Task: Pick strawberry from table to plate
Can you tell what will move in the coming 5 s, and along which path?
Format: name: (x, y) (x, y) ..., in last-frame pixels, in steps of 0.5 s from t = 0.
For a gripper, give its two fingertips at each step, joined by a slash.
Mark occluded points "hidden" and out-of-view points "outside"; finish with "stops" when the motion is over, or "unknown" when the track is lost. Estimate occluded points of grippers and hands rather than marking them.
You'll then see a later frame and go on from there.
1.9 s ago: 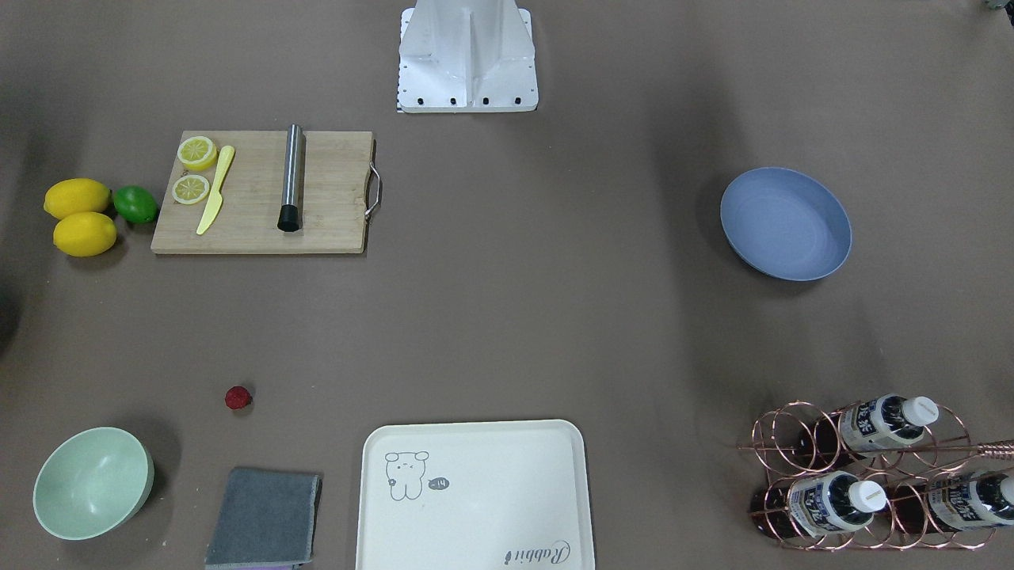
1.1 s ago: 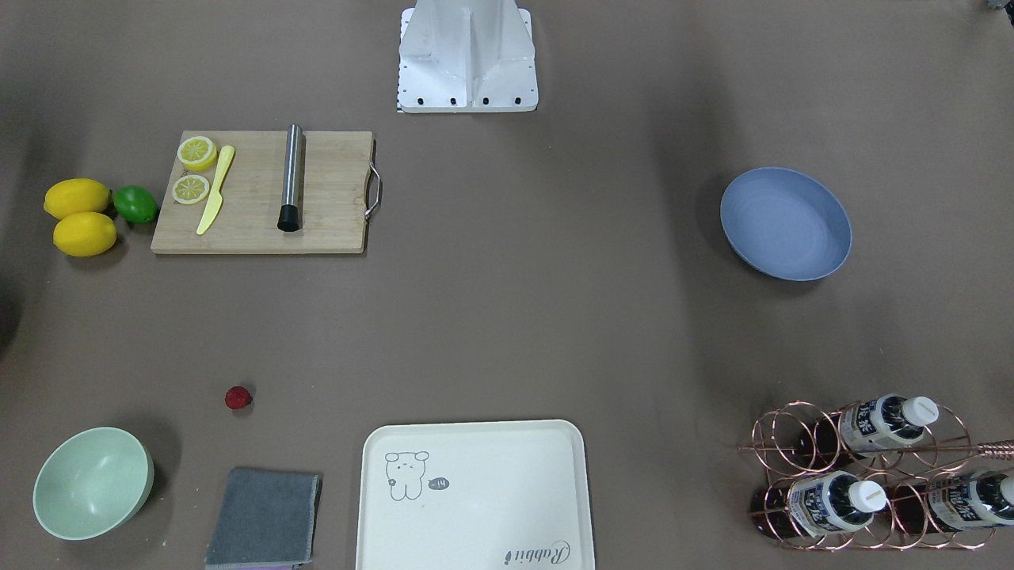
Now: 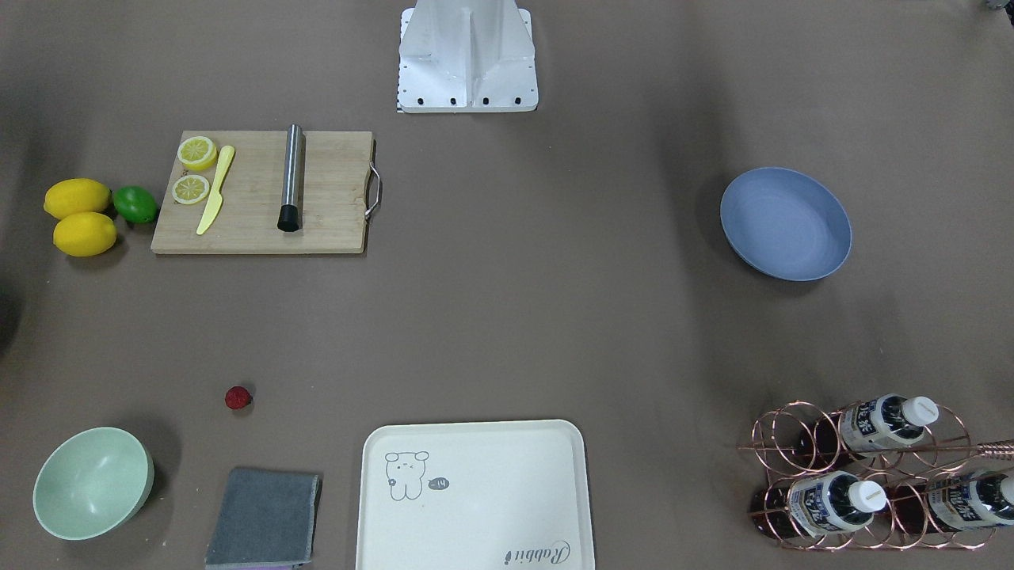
blue plate: (786, 223) (786, 223) (786, 223) (786, 223) (786, 223) (786, 223) (786, 223) (786, 223) (781, 218) (725, 222) (628, 231)
robot's left gripper: outside outside outside outside/(1010, 137) (966, 179)/(914, 169) (890, 225)/(843, 219) (875, 234)/(840, 229) (858, 236)/(831, 231) (837, 229)/(833, 228) (787, 225)/(785, 224) (647, 231)/(645, 231)
robot's right gripper: outside outside outside outside outside outside outside outside outside outside (56, 269)/outside

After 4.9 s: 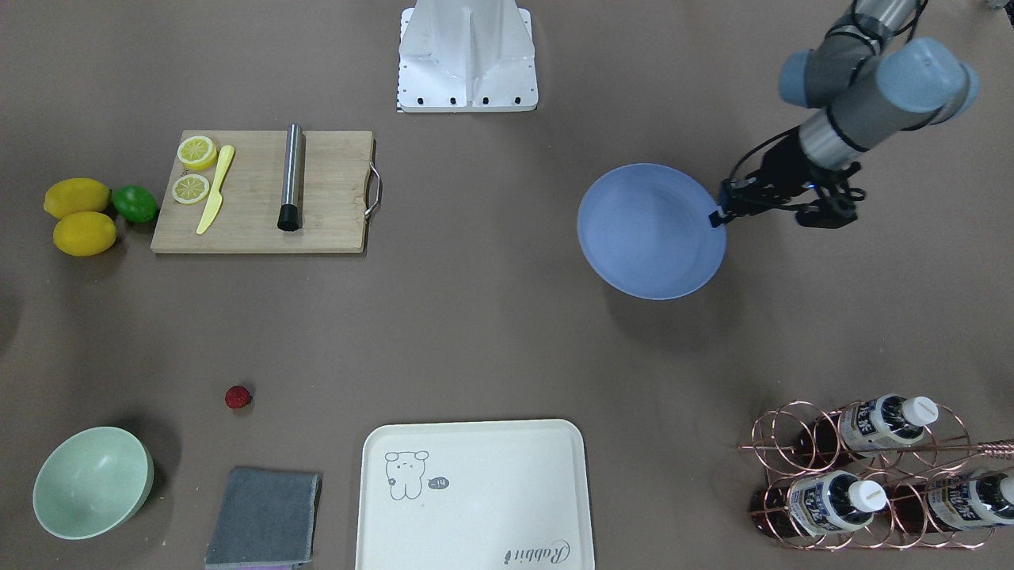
blue plate: (651, 231) (539, 230) (465, 227) (459, 222) stops
red strawberry: (238, 397) (238, 397) (238, 397) (238, 397) (238, 397) (238, 397) (282, 366) (360, 309) (438, 252) (465, 228) (453, 227)
robot's left gripper: (683, 229)/(681, 229) (549, 223)/(547, 223) (530, 214)/(528, 215) (521, 206)/(519, 206) (524, 202)/(509, 204) (535, 197)/(495, 199) (543, 192)/(503, 193) (646, 239)/(604, 239) (719, 264)/(676, 264) stops
robot's right gripper: (21, 261)/outside (155, 313)/(86, 334) (236, 354)/(176, 371) (255, 378)/(198, 392) (259, 389)/(210, 401) (251, 392)/(222, 399) (269, 387)/(249, 392) (408, 293)/(389, 297) (486, 231)/(469, 235) (474, 225)/(457, 228) (462, 224)/(434, 227)

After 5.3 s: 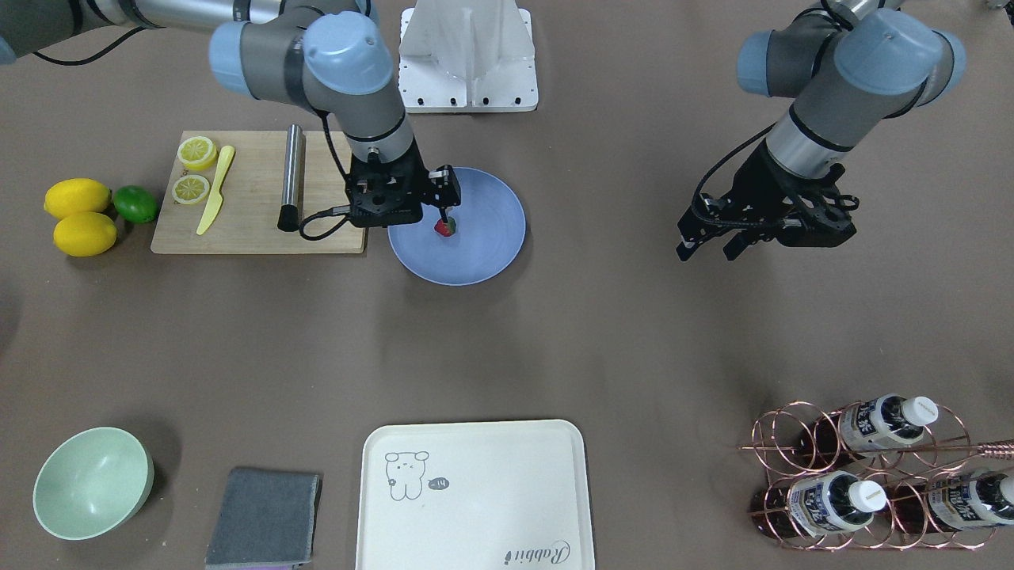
robot's left gripper: (727, 258)/(683, 258) (852, 258)/(803, 252) outside/(964, 209) outside outside outside outside stops
robot's right gripper: (440, 223)/(387, 227) (261, 266)/(191, 279) outside outside outside stops

